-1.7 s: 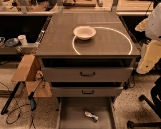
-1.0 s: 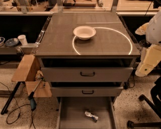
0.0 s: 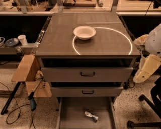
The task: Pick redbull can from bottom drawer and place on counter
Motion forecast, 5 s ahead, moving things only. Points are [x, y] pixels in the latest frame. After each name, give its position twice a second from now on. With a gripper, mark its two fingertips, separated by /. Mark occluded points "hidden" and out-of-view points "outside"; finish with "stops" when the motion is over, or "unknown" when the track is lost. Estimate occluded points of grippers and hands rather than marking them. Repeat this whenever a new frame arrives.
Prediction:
robot gripper: [134, 42]/[134, 81] [133, 45]/[134, 83] [134, 49]/[135, 86] [133, 56]/[136, 91] [131, 64]/[136, 97] [129, 70]/[133, 102] [125, 74]/[128, 104] [124, 78]/[125, 106] [125, 79]/[125, 107] [125, 80]/[125, 108] [123, 82]/[123, 111]

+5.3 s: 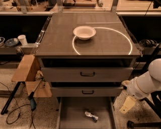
robot gripper: [122, 83]/[121, 112] [118, 85]/[116, 113] [114, 86]/[111, 114] [113, 89]/[110, 116] [110, 94]/[106, 119] [105, 98]/[101, 122] [103, 100]/[99, 122] [102, 102]/[97, 123] [100, 103]/[95, 124] [98, 104]/[92, 125] [97, 105]/[91, 125]

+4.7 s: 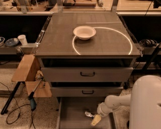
robot gripper: [98, 104]/[92, 125] [96, 105]/[90, 124] [93, 105]/[89, 124] [92, 105]/[88, 123] [92, 104]/[87, 122] [92, 103]/[86, 120] [92, 103]/[85, 121] [92, 104]/[85, 121] [91, 105]/[85, 121] [91, 106]/[85, 121] [90, 108]/[86, 119]

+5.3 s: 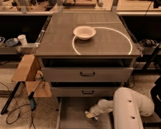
crushed silver and blue Red Bull can: [92, 116] [92, 116] [92, 117] [93, 118] [94, 118] [93, 117] [93, 115] [92, 114] [92, 113] [91, 112] [90, 111]
robot gripper: [88, 111]/[87, 116] [88, 111]/[87, 116] [88, 112]/[87, 117] [89, 113]/[87, 118] [91, 113]/[89, 118] [90, 111]/[88, 117] [90, 109]/[88, 116] [90, 108]/[87, 115] [89, 107]/[87, 114] [89, 106]/[87, 113] [87, 105]/[85, 112]

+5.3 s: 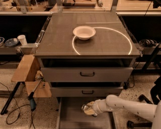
crushed silver and blue Red Bull can: [89, 111] [88, 108] [87, 105] [85, 102] [84, 102] [83, 100] [84, 98] [84, 97] [84, 96] [83, 93] [84, 93]
robot gripper: [87, 105]/[85, 112] [85, 102]/[83, 109] [84, 99]/[82, 107] [83, 97]/[81, 105] [81, 96]/[80, 104] [80, 94]/[79, 102] [80, 92]/[79, 100] [81, 91]/[79, 99] [80, 89]/[78, 98] [79, 87]/[77, 96] [80, 87]/[78, 96]

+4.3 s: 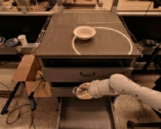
crushed silver and blue Red Bull can: [82, 93] [83, 93] [85, 94] [85, 95] [86, 91] [87, 85] [91, 76] [93, 64] [95, 57] [95, 56] [96, 49]
robot gripper: [79, 87]/[77, 96] [80, 87]/[78, 96] [81, 87]/[79, 97] [81, 87]/[79, 97] [81, 83]/[79, 93] [83, 77]/[81, 88] [87, 69]/[84, 80] [90, 57]/[86, 69] [91, 49]/[88, 61] [92, 49]/[88, 61] [93, 42]/[89, 54]

